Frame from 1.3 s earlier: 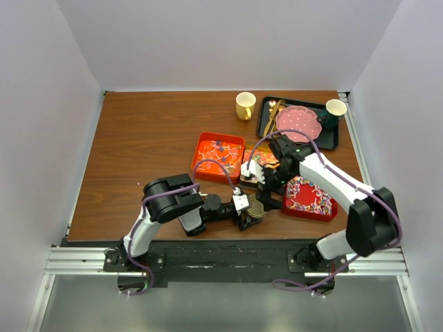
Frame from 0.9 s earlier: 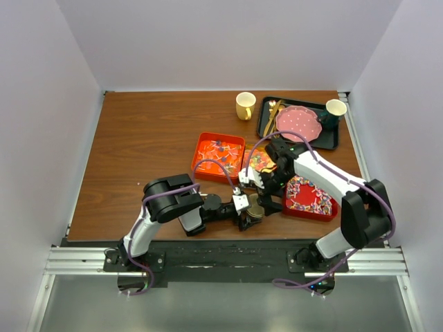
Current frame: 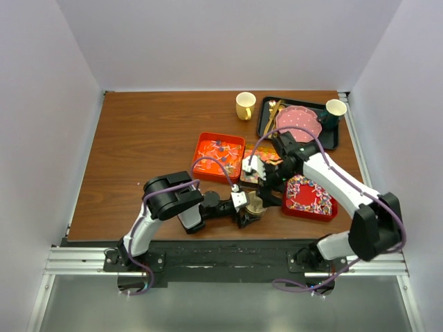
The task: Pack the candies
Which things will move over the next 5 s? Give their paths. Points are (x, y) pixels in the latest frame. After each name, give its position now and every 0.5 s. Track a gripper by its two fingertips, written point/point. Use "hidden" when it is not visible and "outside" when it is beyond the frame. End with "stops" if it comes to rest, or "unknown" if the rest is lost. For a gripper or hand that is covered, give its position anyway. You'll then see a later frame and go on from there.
robot's right gripper: (263, 206)/(261, 185) (258, 209)/(252, 190) (266, 214)/(260, 193) (274, 215)/(273, 194) (260, 202)/(257, 183) (261, 208)/(256, 189) (277, 227)/(275, 208) (265, 206)/(261, 183) (262, 208)/(251, 187) (259, 208)/(251, 189) (256, 208)/(255, 188)

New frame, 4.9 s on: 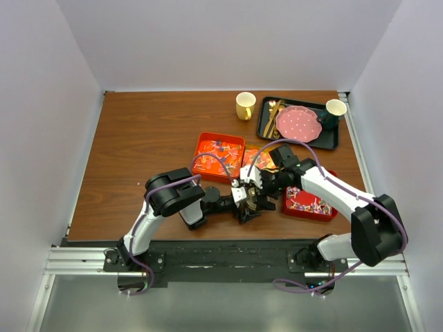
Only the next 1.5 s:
robot's left gripper: (255, 194)/(261, 213) (243, 201)/(248, 222) (232, 175)/(240, 197) (148, 122)/(171, 126)
robot's right gripper: (256, 208)/(255, 189) (256, 210)/(255, 190) (256, 192)/(264, 170) (296, 153)/(322, 145)

